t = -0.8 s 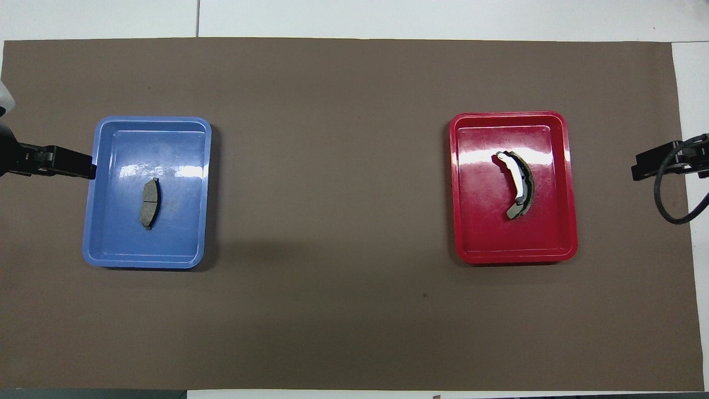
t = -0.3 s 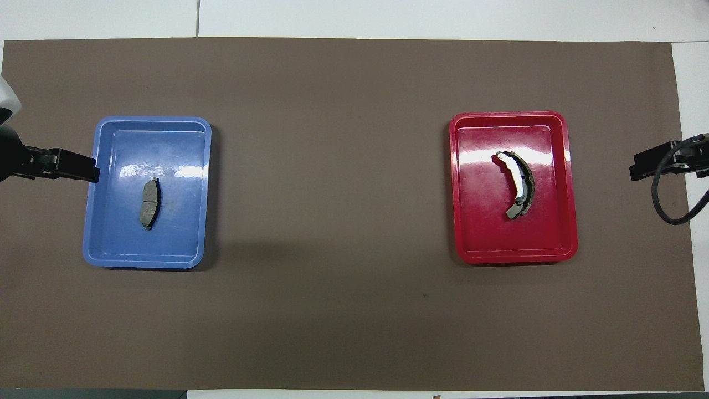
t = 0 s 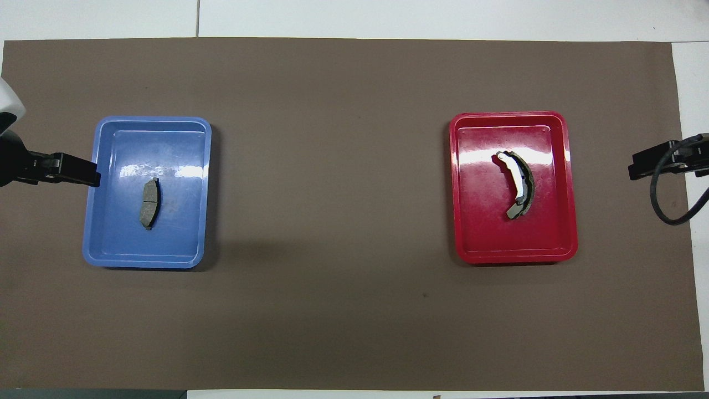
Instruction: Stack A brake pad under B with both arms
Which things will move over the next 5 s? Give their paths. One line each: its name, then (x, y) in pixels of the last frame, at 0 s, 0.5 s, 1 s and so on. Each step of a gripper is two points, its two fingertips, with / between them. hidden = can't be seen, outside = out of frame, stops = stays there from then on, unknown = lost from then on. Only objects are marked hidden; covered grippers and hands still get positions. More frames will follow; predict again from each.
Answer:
small grey brake pad: (151, 204) (151, 204) (151, 204) (151, 204) (149, 202) (148, 186) (198, 161) (319, 186) hidden (371, 201) (371, 201)
robot's left gripper: (92, 178)/(33, 177) (126, 182)/(79, 180) (159, 196)/(119, 195) (168, 208)/(131, 207) (157, 205)/(141, 205) (144, 187)/(127, 187) (207, 159)/(188, 159) (325, 186)/(306, 187) (368, 196)/(351, 198) (380, 202)/(363, 203) (383, 201)/(359, 202)
robot's right gripper: (696, 169)/(635, 172) (667, 157)/(609, 160) (592, 159)/(544, 161) (556, 179)/(514, 181) (549, 184)/(508, 186) (539, 185)/(502, 187) (536, 186)/(504, 188) (536, 187)/(508, 189) (538, 187)/(512, 189) (534, 187)/(514, 189) (538, 180)/(521, 182)

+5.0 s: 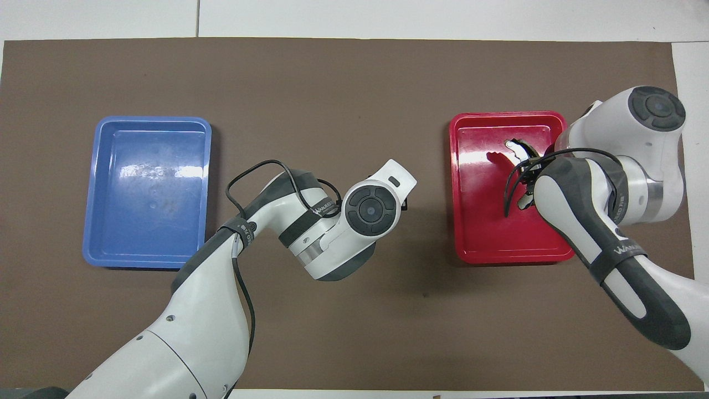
long curved brake shoe: (528, 174) (507, 170) (456, 175) (392, 186) (376, 193) (375, 198) stops
robot's left gripper: (384, 201)/(357, 202) (363, 174)/(322, 178) (265, 161)/(212, 161) (127, 156)/(67, 155) (122, 158)/(62, 157) (124, 164)/(65, 164) (121, 164)/(63, 164) (122, 165)/(63, 165) (122, 165)/(63, 165) (117, 165)/(58, 166) (123, 167)/(65, 167)
robot's right gripper: (540, 178)/(523, 180) (536, 169)/(518, 172) (470, 180)/(451, 181) (396, 197)/(379, 197) (390, 199)/(373, 199) (390, 203)/(373, 204) (389, 205)/(373, 206) (400, 201)/(364, 202) (484, 172)/(437, 174) (612, 179)/(556, 180) (694, 188)/(635, 188)

